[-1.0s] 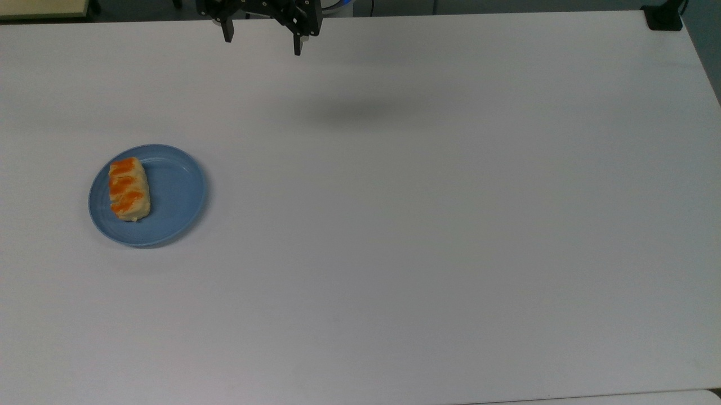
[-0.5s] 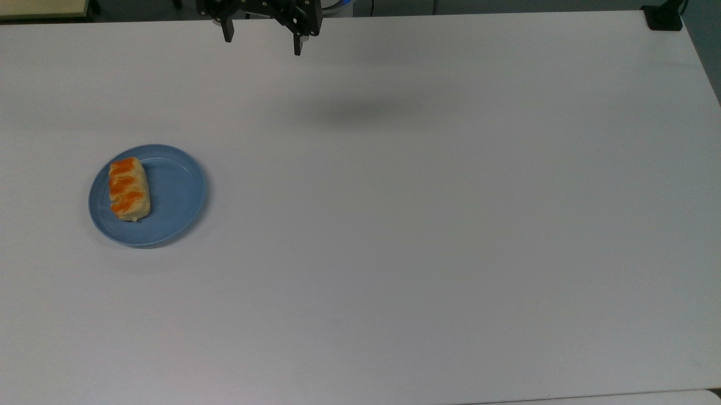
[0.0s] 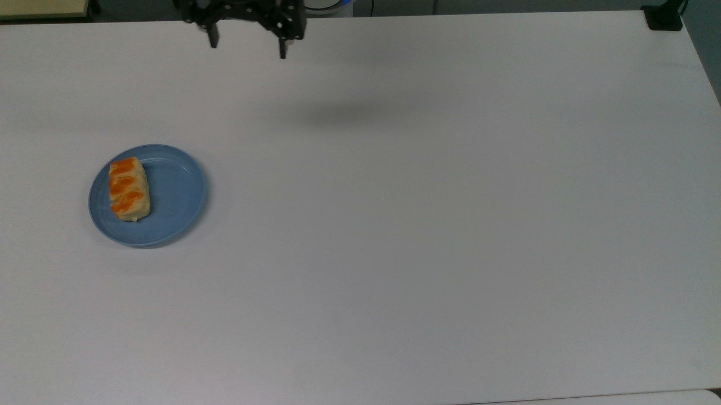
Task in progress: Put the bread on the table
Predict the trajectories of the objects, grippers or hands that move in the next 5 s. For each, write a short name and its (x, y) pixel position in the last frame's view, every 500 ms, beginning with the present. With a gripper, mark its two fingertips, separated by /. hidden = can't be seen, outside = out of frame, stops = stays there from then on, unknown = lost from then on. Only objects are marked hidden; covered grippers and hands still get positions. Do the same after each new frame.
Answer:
golden bread pastry: (130, 189) (130, 189) (130, 189) (130, 189) (130, 189) (131, 191) (150, 198) (264, 202) (397, 192) (487, 173) (512, 176)
gripper: (215, 44)/(278, 54) (121, 99)/(181, 103) (94, 154)/(148, 155) (106, 183)/(158, 183) (111, 189)/(147, 188) (124, 192)/(139, 191) (141, 198)/(157, 197) (250, 203)/(266, 202) (390, 192)/(406, 191) (486, 171)/(502, 172) (500, 175)/(528, 178)

